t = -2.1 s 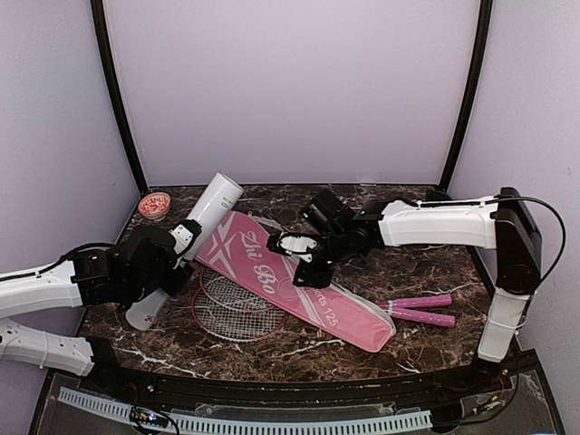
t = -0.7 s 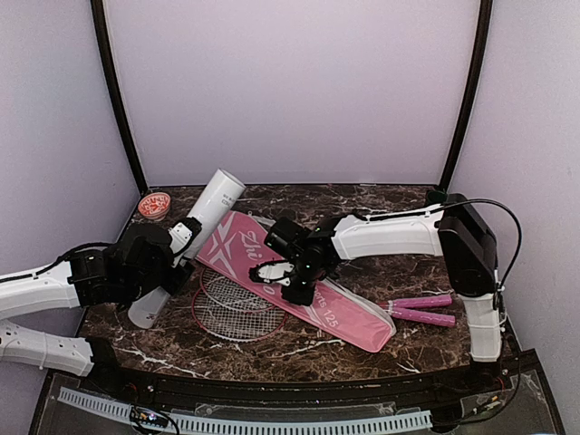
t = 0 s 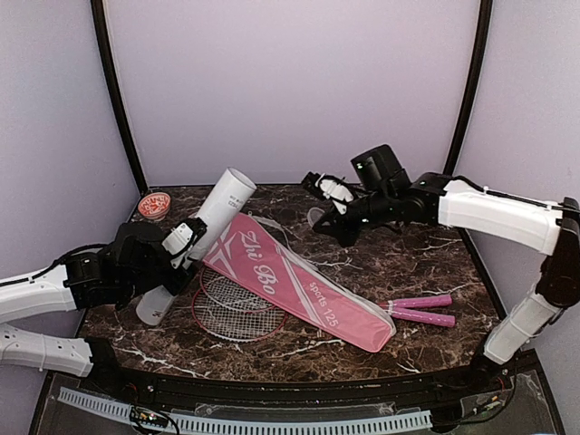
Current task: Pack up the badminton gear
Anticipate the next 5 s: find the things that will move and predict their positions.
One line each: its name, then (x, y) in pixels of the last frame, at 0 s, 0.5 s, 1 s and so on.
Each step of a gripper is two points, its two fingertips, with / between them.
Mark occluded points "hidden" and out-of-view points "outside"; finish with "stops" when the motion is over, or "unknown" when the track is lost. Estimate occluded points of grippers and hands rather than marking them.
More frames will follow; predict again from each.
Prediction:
white shuttlecock tube: (196, 247) (221, 252) (237, 256) (240, 259) (243, 263) (242, 263) (241, 264) (240, 266) (239, 269) (239, 272) (239, 275)
clear plastic tube lid: (317, 217) (323, 189) (323, 173) (311, 181) (297, 196) (293, 207) (293, 211) (294, 215) (294, 220) (294, 223) (296, 229)
robot's left gripper: (185, 246)/(203, 264) (213, 250)/(225, 275) (229, 262)/(238, 288) (235, 264)/(242, 291) (238, 268)/(245, 294) (237, 267)/(245, 293) (236, 270)/(244, 296) (236, 272)/(244, 297) (235, 273)/(242, 299) (236, 274)/(243, 301) (236, 279)/(242, 306)
robot's right gripper: (314, 229)/(314, 229) (330, 179)/(330, 179) (328, 177)/(328, 176) (312, 187)/(312, 186) (305, 206)/(305, 206) (298, 219)/(298, 218) (292, 226)/(292, 226) (298, 224)/(298, 223) (294, 232)/(294, 231) (293, 238)/(295, 227) (289, 238)/(290, 231)

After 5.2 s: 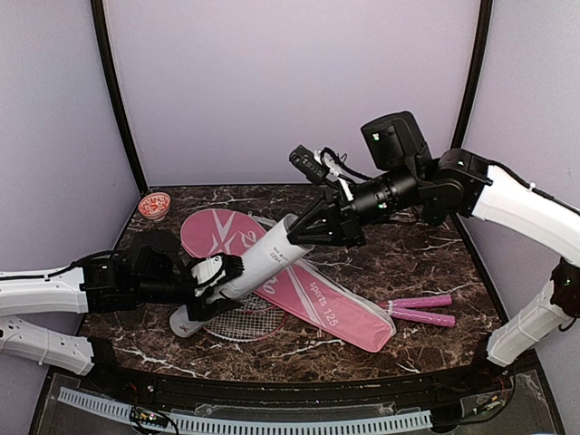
white shuttlecock tube: (238, 276) (237, 279) (236, 277) (217, 241) (177, 224) (161, 223) (160, 229) (161, 233) stops
clear plastic tube lid: (296, 231) (296, 236) (298, 234) (273, 180) (222, 160) (198, 163) (195, 175) (196, 183) (195, 190) stops
robot's left gripper: (236, 280)/(242, 306) (235, 282)/(241, 308) (231, 281)/(238, 306) (209, 241)/(224, 262) (159, 222)/(177, 235) (155, 222)/(172, 231) (155, 228)/(171, 236) (155, 230)/(171, 239) (155, 225)/(177, 235) (162, 200)/(190, 213) (176, 218)/(207, 229)
robot's right gripper: (289, 240)/(289, 236) (287, 249)/(287, 236) (292, 250)/(294, 235) (336, 186)/(339, 171) (338, 200)/(342, 187) (339, 214)/(342, 201) (340, 216)/(342, 202) (340, 214)/(341, 201) (339, 213)/(341, 201) (335, 211)/(343, 204) (313, 236)/(325, 232)

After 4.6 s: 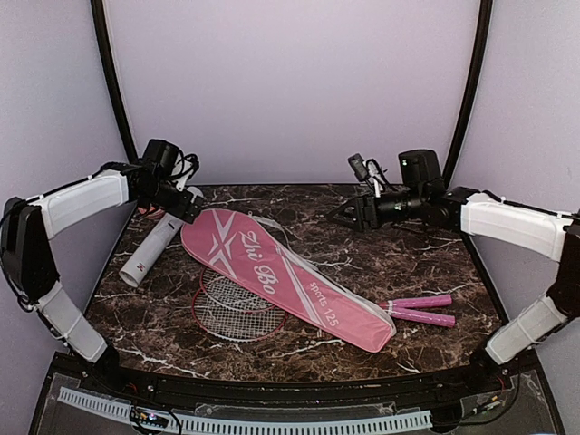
pink racket bag: (279, 275) (279, 275) (279, 275) (279, 275) (281, 273) (297, 260) (320, 255) (334, 259) stops
red racket with pink handle: (327, 302) (327, 302) (327, 302) (327, 301) (328, 296) (337, 283) (353, 277) (364, 283) (364, 285) stops
red racket with pink handle: (322, 308) (322, 308) (322, 308) (322, 307) (323, 303) (337, 288) (354, 280) (367, 281) stops
robot's left gripper: (169, 199)/(199, 212) (184, 233)/(213, 244) (209, 290)/(235, 310) (203, 347)/(222, 358) (218, 336)/(233, 342) (233, 297)/(246, 301) (260, 269)/(272, 274) (284, 251)/(297, 256) (264, 247)/(282, 255) (259, 237)/(277, 244) (259, 236)/(278, 243)
robot's right gripper: (328, 218)/(338, 212) (310, 243)/(323, 238) (317, 252)/(330, 246) (323, 246)/(336, 241) (325, 251)/(338, 247) (337, 256)/(353, 253) (350, 272)/(366, 270) (354, 277)/(369, 278) (364, 238)/(375, 241) (358, 232)/(364, 234) (360, 243)/(365, 244)

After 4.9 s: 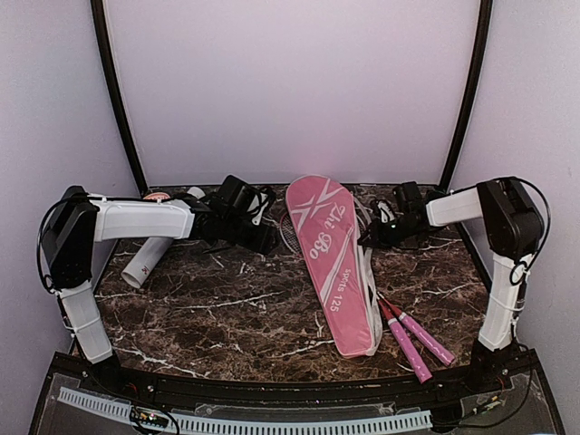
pink racket bag: (335, 260) (330, 260) (300, 267) (276, 275) (252, 282) (246, 281) (240, 280) stops
robot's left gripper: (259, 236)/(278, 243) (258, 234)/(278, 242) (254, 235)/(272, 241) (246, 262)/(264, 268) (244, 263)/(261, 268) (247, 265)/(248, 265) (234, 263)/(235, 263) stops
robot's right gripper: (360, 242)/(365, 243) (357, 241)/(357, 241) (319, 243)/(319, 243) (279, 243)/(279, 243) (269, 249)/(269, 249) (265, 252)/(267, 252) (279, 244)/(293, 246) (359, 258)/(371, 258) (359, 264)/(368, 266) (354, 262)/(360, 264) (355, 259)/(358, 260)

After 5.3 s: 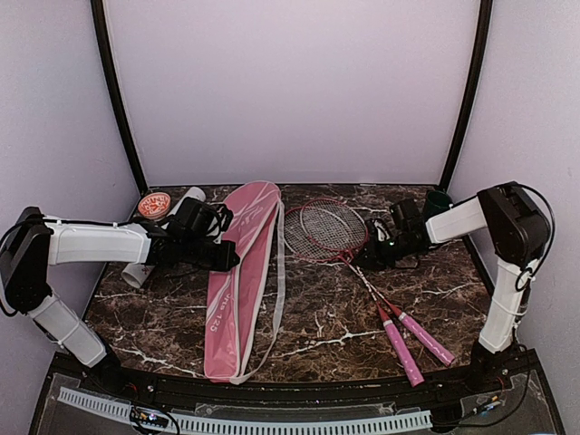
red racket with pink handle: (362, 289) (363, 289) (360, 286) (344, 301) (320, 306) (291, 298) (284, 299) (278, 304) stops
robot's left gripper: (237, 260)/(238, 260) (237, 260)/(238, 260) (237, 258)/(238, 258) (240, 257)/(240, 257) (244, 258)/(245, 258) (247, 263)/(248, 263) (254, 271)/(254, 271) stops
robot's right gripper: (353, 262)/(357, 264) (356, 261)/(356, 262) (347, 259)/(348, 259) (336, 290)/(337, 290) (296, 279)/(297, 279) (270, 272)/(271, 272) (260, 269)/(262, 269) (264, 270)/(276, 273) (304, 325)/(317, 323) (302, 360)/(314, 357) (293, 363)/(303, 360)

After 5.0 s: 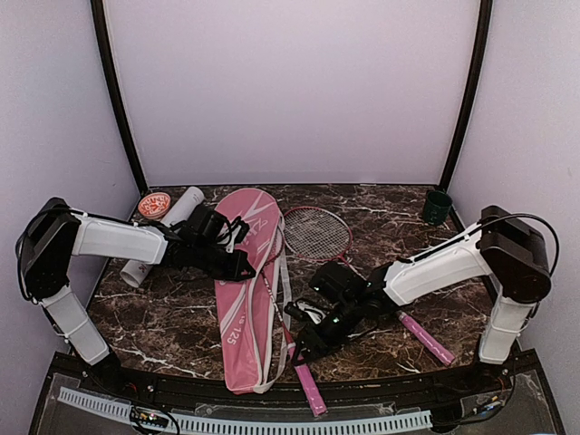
red racket with pink handle: (276, 306) (270, 301) (265, 295) (261, 287) (261, 284) (260, 283) (257, 281) stops
robot's left gripper: (253, 274)/(254, 274) (253, 273)/(254, 273) (256, 275)/(257, 275) (265, 278)/(266, 278) (266, 276)/(266, 276) (265, 273)/(266, 273) (249, 272)/(260, 274) (248, 338)/(262, 342) (255, 342)/(268, 344) (261, 343)/(262, 343) (266, 334)/(267, 334)
robot's right gripper: (294, 363)/(305, 361) (292, 360)/(298, 359) (284, 341)/(290, 341) (274, 327)/(279, 328) (271, 323)/(276, 324) (268, 325)/(273, 326) (265, 320)/(270, 321) stops

